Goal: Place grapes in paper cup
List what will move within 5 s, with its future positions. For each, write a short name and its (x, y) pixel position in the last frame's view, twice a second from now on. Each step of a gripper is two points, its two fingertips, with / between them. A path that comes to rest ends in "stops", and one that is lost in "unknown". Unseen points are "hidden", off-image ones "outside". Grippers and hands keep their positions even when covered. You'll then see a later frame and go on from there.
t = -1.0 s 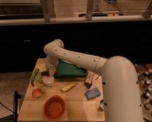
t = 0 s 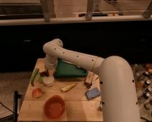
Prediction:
dark red grapes: (45, 74) (45, 74) (44, 74) (46, 75) (47, 77) (48, 78) stops
robot gripper: (47, 74)/(50, 76) (47, 74)/(50, 76) (47, 74)/(50, 76) (45, 73)/(52, 77) (43, 72)/(54, 78) (41, 72)/(55, 78) stops

